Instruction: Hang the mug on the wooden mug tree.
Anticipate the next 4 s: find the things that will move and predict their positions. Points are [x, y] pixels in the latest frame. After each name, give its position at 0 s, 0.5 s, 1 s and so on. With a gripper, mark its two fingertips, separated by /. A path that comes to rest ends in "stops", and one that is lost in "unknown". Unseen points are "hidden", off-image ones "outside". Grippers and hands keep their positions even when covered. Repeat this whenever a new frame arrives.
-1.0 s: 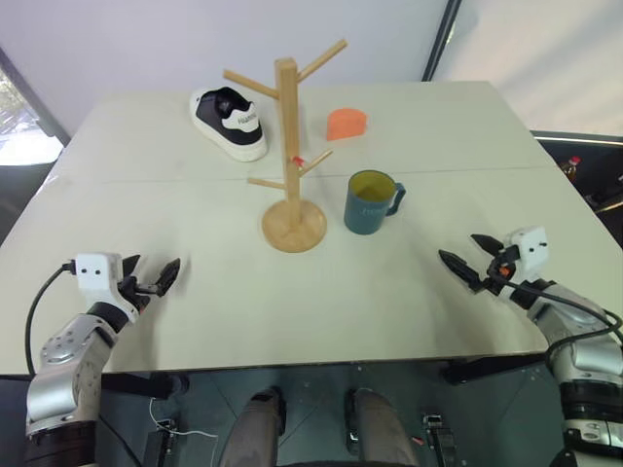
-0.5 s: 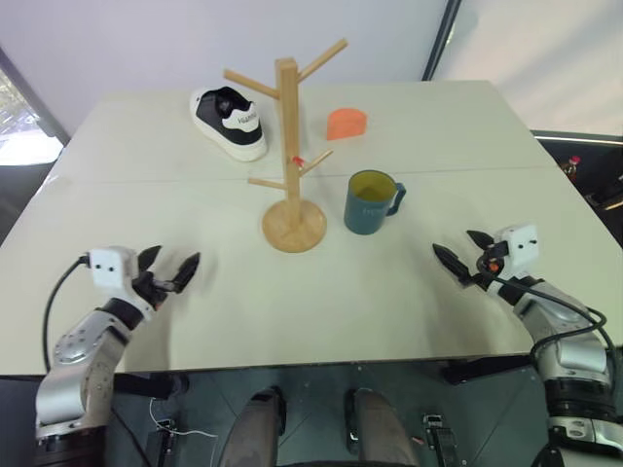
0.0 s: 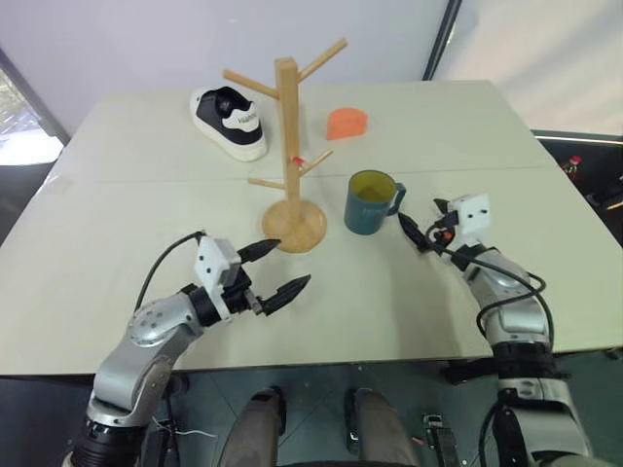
teal mug with yellow interior: [372, 201] [370, 201] [361, 200] [362, 203] [358, 210] [321, 212] [304, 199] [295, 198] [281, 193]
left gripper: [281, 240]/[311, 274] [286, 239]/[316, 274] [287, 238]/[316, 275] [286, 238]/[315, 275] [252, 224]/[283, 257] [211, 206]/[244, 235] [216, 204]/[246, 237] [220, 202]/[249, 237] [222, 199]/[251, 235]
right gripper: [398, 212]/[433, 199] [388, 208]/[423, 195] [378, 201]/[407, 188] [381, 197]/[391, 191] [380, 191]/[385, 186] [343, 178]/[346, 172] [325, 167]/[330, 159] [312, 177]/[321, 164] [304, 186]/[319, 166]

